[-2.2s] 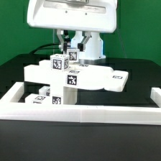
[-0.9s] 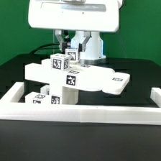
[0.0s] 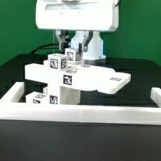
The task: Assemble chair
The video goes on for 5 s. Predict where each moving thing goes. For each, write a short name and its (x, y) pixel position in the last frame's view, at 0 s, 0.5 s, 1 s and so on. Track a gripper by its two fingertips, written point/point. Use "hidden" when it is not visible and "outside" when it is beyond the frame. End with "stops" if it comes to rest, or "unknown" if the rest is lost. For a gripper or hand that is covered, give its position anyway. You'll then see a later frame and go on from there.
white chair seat: (57, 93) (57, 93) (57, 93) (57, 93) (57, 93) (57, 93) (57, 93) (58, 93) (59, 92) (61, 92) (61, 92)
white cube nut: (58, 62) (58, 62) (58, 62) (58, 62) (57, 62) (57, 62) (56, 62) (55, 62) (53, 61) (52, 60) (52, 60)
white cube nut: (73, 56) (73, 56) (73, 56) (73, 56) (74, 56) (74, 56) (74, 56) (74, 56) (76, 56) (78, 56) (77, 56)
gripper: (68, 51)/(79, 51) (60, 50)/(87, 52) (58, 51)/(86, 52) (60, 51)/(86, 53) (66, 52)/(81, 52) (67, 52)/(79, 52) (67, 52)/(79, 52) (68, 52)/(80, 52) (70, 52)/(80, 52) (72, 52)/(82, 53) (67, 51)/(90, 52)

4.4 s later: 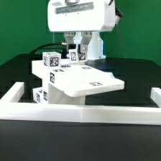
white chair back: (75, 76) (75, 76) (75, 76) (75, 76) (75, 77) (72, 77) (69, 77) stops
white chair seat: (61, 92) (61, 92) (61, 92) (61, 92) (61, 92) (60, 92) (58, 93) stops
white cube nut: (52, 60) (52, 60) (52, 60) (52, 60) (51, 60) (49, 60) (45, 60) stops
white cube nut: (78, 56) (77, 56) (77, 56) (77, 56) (76, 56) (75, 57) (72, 57) stops
gripper: (72, 52)/(82, 53) (68, 51)/(89, 52) (66, 52)/(93, 53) (64, 51)/(92, 52) (63, 50)/(89, 52) (71, 50)/(81, 51) (76, 48)/(76, 48) (76, 48)/(76, 48) (67, 44)/(84, 44) (57, 45)/(85, 43) (56, 49)/(84, 47)

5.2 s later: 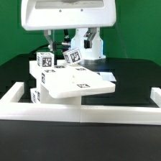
white chair back: (69, 77) (69, 77) (63, 78) (58, 78) (54, 78) (48, 76) (46, 75) (46, 75) (46, 75) (46, 75) (52, 73)
white chair seat: (58, 93) (58, 93) (58, 92) (58, 92) (57, 92) (59, 92) (61, 92) (61, 92) (61, 92) (61, 92) (70, 93)
white cube nut: (45, 60) (45, 60) (44, 59) (42, 59) (42, 58) (44, 57) (46, 57) (46, 57) (46, 57) (46, 57) hidden
gripper: (56, 50)/(84, 48) (58, 54)/(86, 52) (63, 54)/(79, 53) (64, 54)/(77, 53) (64, 53)/(77, 53) (65, 53)/(78, 53) (60, 52)/(83, 54) (56, 53)/(85, 53) (55, 55)/(83, 54) (56, 56)/(78, 54) (60, 56)/(74, 54)

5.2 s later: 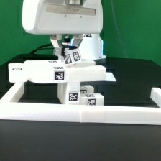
gripper: (62, 55)/(71, 54) (61, 55)/(71, 54) (60, 55)/(72, 55) (60, 55)/(73, 55) (52, 53)/(81, 53) (52, 53)/(77, 53) (56, 54)/(72, 52) (58, 55)/(67, 52) (68, 59)/(76, 55) (68, 59)/(73, 57) (67, 58)/(72, 57)

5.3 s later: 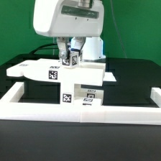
white chair back: (56, 71) (56, 71) (57, 71) (57, 71) (58, 71) (60, 72) (63, 72) (66, 72) (68, 73) stops
white chair seat: (79, 94) (79, 94) (79, 94) (80, 95) (81, 95) (83, 95) (87, 95) (89, 96) stops
white cube nut: (76, 56) (76, 56) (76, 56) (76, 56) (76, 56) hidden hidden hidden (81, 57) stops
white cube nut: (70, 60) (71, 60) (72, 60) (71, 60) (72, 60) (75, 60) (79, 61) (83, 62) (84, 62) stops
gripper: (66, 58)/(73, 57) (64, 58)/(75, 58) (64, 57)/(76, 58) (64, 57)/(77, 59) (66, 57)/(78, 59) (69, 57)/(79, 59) (75, 57)/(82, 60) (82, 58)/(84, 60) (82, 57)/(89, 61) (76, 57)/(99, 61) (72, 58)/(101, 60)

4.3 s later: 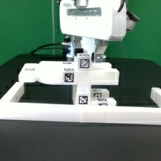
white chair back: (68, 73) (68, 73) (68, 73) (68, 73) (68, 73) (68, 73) (69, 73) (70, 73) (71, 73) (73, 74) (75, 74)
white chair seat: (90, 96) (90, 96) (90, 96) (90, 96) (90, 96) (90, 96) (91, 96) (91, 96) (92, 96) (93, 96) (95, 96)
white cube nut: (84, 62) (84, 62) (84, 62) (84, 62) (83, 62) (83, 62) (84, 62) (86, 63) (88, 63) (90, 63) (93, 63)
gripper: (79, 57)/(96, 61) (74, 58)/(101, 61) (69, 59)/(99, 60) (71, 59)/(96, 60) (77, 59)/(90, 60) (78, 59)/(90, 60) (80, 59)/(90, 61) (83, 59)/(90, 61) (87, 59)/(90, 61) (91, 59)/(91, 61) (96, 59)/(93, 61)

